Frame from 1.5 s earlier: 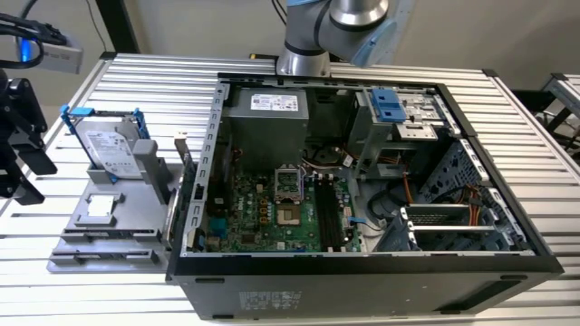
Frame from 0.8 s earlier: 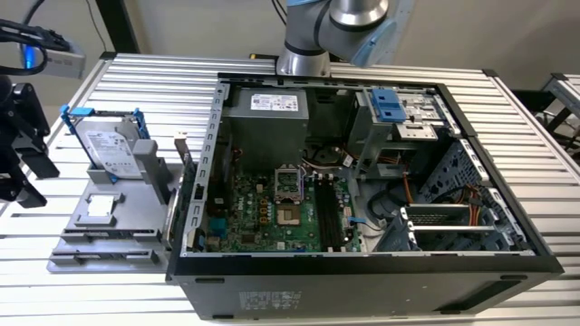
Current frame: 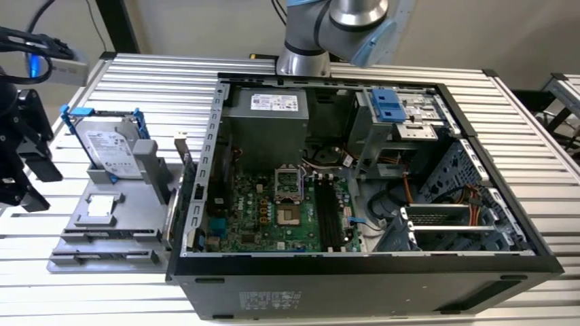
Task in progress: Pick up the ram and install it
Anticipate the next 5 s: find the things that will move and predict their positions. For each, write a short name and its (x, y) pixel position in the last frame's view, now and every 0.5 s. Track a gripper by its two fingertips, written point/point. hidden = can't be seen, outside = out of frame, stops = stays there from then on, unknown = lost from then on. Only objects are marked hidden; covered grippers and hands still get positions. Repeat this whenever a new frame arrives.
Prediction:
gripper: (53, 158)/(26, 219) (56, 161)/(28, 222) (58, 164)/(30, 225) (61, 169)/(34, 229) (65, 173)/(38, 233) (68, 177)/(42, 236) (70, 180)/(45, 239) (73, 183)/(48, 241) (75, 186)/(51, 244) (77, 188)/(53, 246) (80, 191)/(54, 249)

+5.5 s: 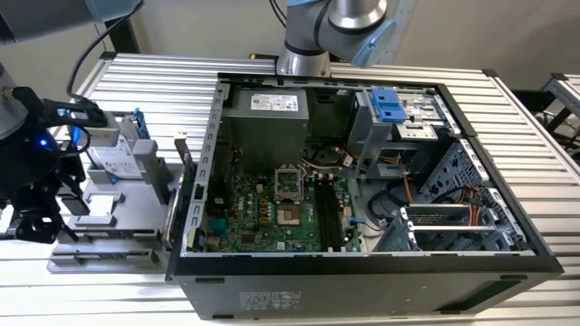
gripper: (83, 195)/(57, 252) (87, 199)/(62, 256) (90, 204)/(65, 262) (93, 209)/(69, 267) (96, 213)/(72, 271) (100, 217)/(76, 274) (102, 219)/(79, 276) (104, 221)/(81, 278) (107, 224)/(83, 280) stops

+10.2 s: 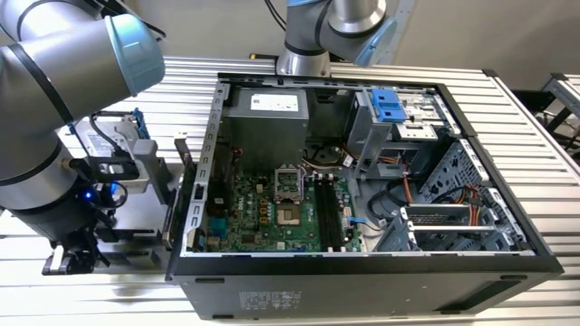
RAM stick: (102, 256) (102, 256) (103, 256) (103, 254) (103, 253) (102, 251) (99, 248) (96, 245) (92, 241) (87, 235) (82, 231)
gripper: (111, 229)/(95, 274) (106, 253)/(106, 253) (106, 253)/(106, 253) (106, 253)/(106, 253) (106, 253)/(106, 253) (106, 253)/(106, 253) (103, 250)/(103, 250) (99, 245)/(99, 245) (96, 241)/(96, 241) (92, 237)/(92, 237) (87, 232)/(87, 232)

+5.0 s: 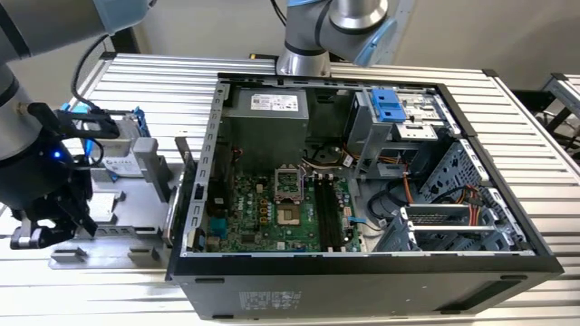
RAM stick: (82, 231) (75, 223) (68, 215) (62, 207) (55, 198) (49, 190) (43, 182) (40, 179) (38, 177) (36, 174) (34, 172)
gripper: (87, 232)/(87, 232) (80, 224)/(80, 224) (72, 215)/(72, 215) (63, 205)/(63, 205) (53, 194)/(53, 194) (43, 183)/(43, 183) (41, 181)/(41, 181) (42, 181)/(42, 181) (42, 180)/(42, 180) (37, 174)/(37, 174) (34, 171)/(34, 171)

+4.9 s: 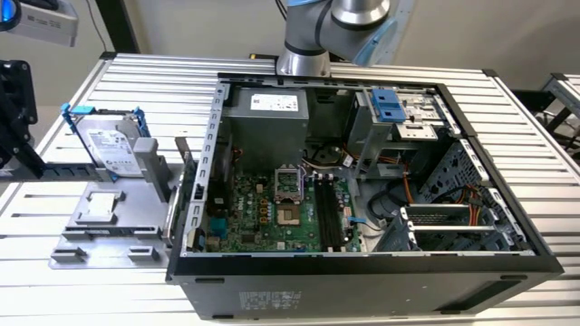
RAM stick: (34, 172) (41, 172) (53, 172) (70, 172) (87, 172) (105, 172) (124, 173) (145, 173) (166, 173) (187, 173) (199, 173)
gripper: (34, 171)/(34, 171) (36, 171)/(36, 171) (53, 171)/(53, 171) (73, 171)/(73, 171) (89, 171)/(89, 171) (110, 172)/(110, 172) (131, 172)/(131, 172) (153, 172)/(153, 172) (175, 172)/(175, 172) (195, 172)/(195, 172) (216, 173)/(216, 173)

